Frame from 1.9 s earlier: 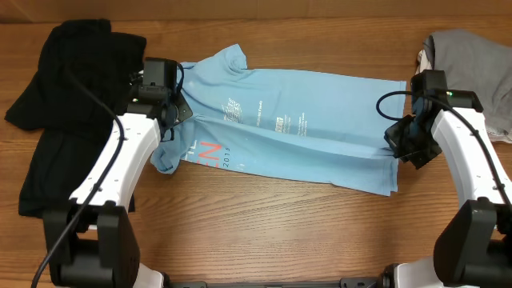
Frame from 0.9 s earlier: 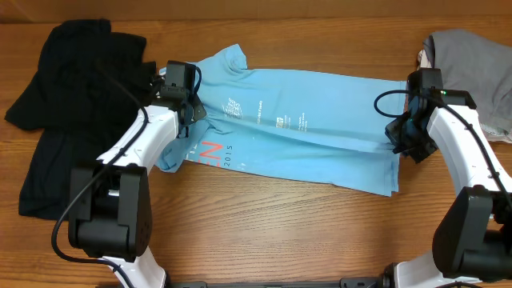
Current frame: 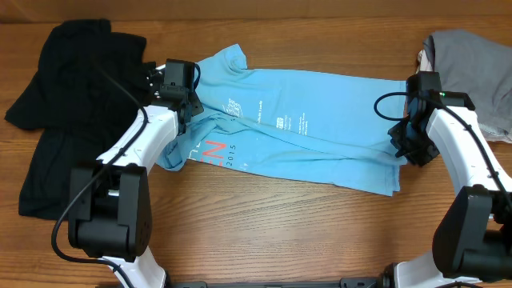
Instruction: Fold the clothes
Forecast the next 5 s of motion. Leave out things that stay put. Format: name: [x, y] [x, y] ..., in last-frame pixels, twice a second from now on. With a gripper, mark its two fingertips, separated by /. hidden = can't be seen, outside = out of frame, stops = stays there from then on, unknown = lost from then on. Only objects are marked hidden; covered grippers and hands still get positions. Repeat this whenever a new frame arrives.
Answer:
robot's left gripper: [171, 109]/[186, 102] [161, 106]/[185, 100] [161, 40]/[188, 30] [189, 43]/[201, 29] [214, 59]/[218, 46] [215, 59]/[220, 46] [206, 11]/[229, 5] [213, 14]/[236, 28] [216, 41]/[235, 51] [216, 47]/[235, 55] [225, 54]/[225, 54]
robot's right gripper: [403, 150]/[412, 159] [396, 139]/[424, 162] [401, 68]/[432, 96] [384, 72]/[404, 95] [383, 73]/[402, 96] [384, 72]/[402, 95] [384, 73]/[403, 96] [384, 76]/[403, 99] stops

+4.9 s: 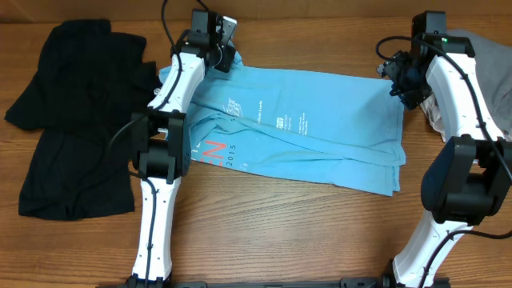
robot's left gripper: [225, 54]/[226, 54] [211, 48]/[211, 48] [206, 45]/[206, 45] [213, 46]/[213, 46] [213, 49]/[213, 49] [212, 53]/[212, 53] [212, 54]/[212, 54] [212, 54]/[212, 54] [212, 57]/[212, 57] [212, 56]/[212, 56] [203, 46]/[203, 46]
robot's right gripper: [384, 77]/[403, 100] [388, 74]/[406, 94] [376, 73]/[387, 94] [372, 72]/[381, 92] [373, 72]/[380, 88] [368, 89]/[380, 108] [373, 101]/[379, 110] [368, 92]/[380, 110] [370, 104]/[385, 121] [379, 113]/[379, 114] [389, 106]/[389, 107]

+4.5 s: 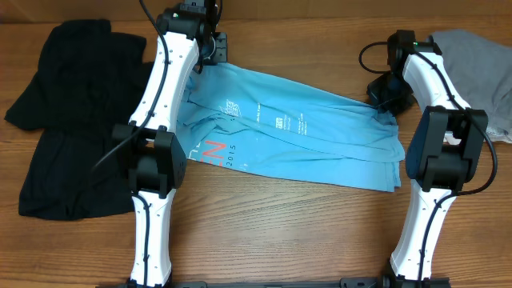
light blue printed T-shirt: [279, 127] [280, 122] [282, 118] [282, 118] [283, 116] [284, 119] [282, 129] [282, 134] stops
robot's left gripper: [212, 56]/[212, 56] [203, 46]/[203, 46] [201, 38]/[201, 38] [192, 57]/[192, 57] [185, 59]/[185, 59] [183, 70]/[184, 70] [191, 110]/[191, 110] [197, 129]/[198, 129] [178, 129]/[211, 134] [172, 101]/[211, 105] [141, 66]/[188, 62]
robot's right gripper: [379, 113]/[379, 114] [389, 106]/[389, 107] [400, 84]/[400, 84] [398, 74]/[398, 74] [402, 63]/[402, 63] [392, 114]/[392, 114] [396, 114]/[396, 114] [396, 108]/[398, 109] [388, 111]/[409, 122] [380, 106]/[415, 117] [377, 123]/[403, 128]

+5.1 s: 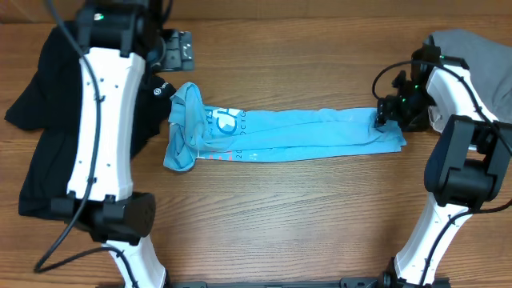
light blue printed T-shirt: [282, 134] [282, 135] [287, 135] [283, 135] [267, 135] [266, 135] [265, 135] stops
robot's left gripper: [133, 64]/[181, 59] [106, 67]/[155, 57] [82, 71]/[131, 58] [81, 70]/[130, 57] [82, 72]/[130, 59] [88, 75]/[135, 63] [117, 79]/[161, 71] [173, 118]/[207, 122] [185, 132]/[214, 141] [181, 130]/[211, 139] [184, 127]/[208, 130]
robot's right gripper: [376, 126]/[403, 130] [386, 132]/[387, 133] [411, 131]/[411, 131] [368, 122]/[369, 122] [323, 123]/[324, 123] [289, 127]/[311, 128] [299, 114]/[326, 117] [308, 108]/[341, 111] stops

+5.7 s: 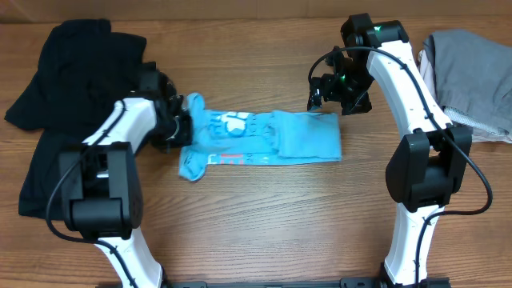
light blue printed T-shirt: [257, 138] [230, 139] [227, 138] [249, 140] [261, 140] [264, 140] [266, 142] [267, 144] stops
robot's left gripper: [188, 142]/[189, 142] [158, 126]/[159, 126] [176, 109]/[176, 109] [235, 123]/[235, 123] [259, 127]/[259, 127] [264, 125]/[264, 125] [278, 128]/[302, 139] [249, 106]/[287, 117] [184, 84]/[223, 81] [180, 91]/[219, 88] [179, 91]/[218, 89]
robot's right gripper: [309, 109]/[342, 113] [312, 125]/[312, 125] [288, 155]/[288, 155] [289, 154]/[289, 155] [288, 150]/[288, 150] [350, 72]/[350, 72] [372, 73]/[372, 73] [368, 85]/[375, 89] [298, 105]/[311, 105] [281, 124]/[290, 124] [278, 123]/[291, 123]

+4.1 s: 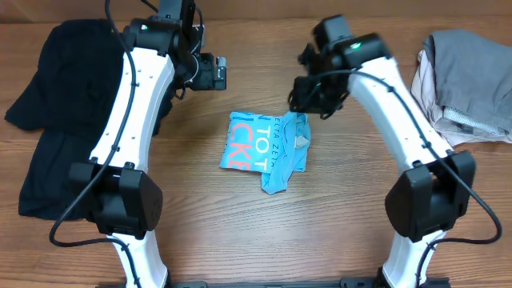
light blue printed T-shirt: [267, 146] [267, 146] [267, 146] [267, 146] [271, 144] [272, 144] [271, 145] [274, 144] [279, 134] stops
robot's right gripper: [291, 112]/[302, 112] [281, 125]/[290, 125] [277, 125]/[291, 125] [284, 128]/[286, 128] [314, 122]/[314, 122] [313, 129]/[329, 134] [291, 152]/[305, 153] [308, 163]/[320, 164] [319, 146]/[333, 149] [313, 120]/[338, 118] [302, 129]/[325, 123]

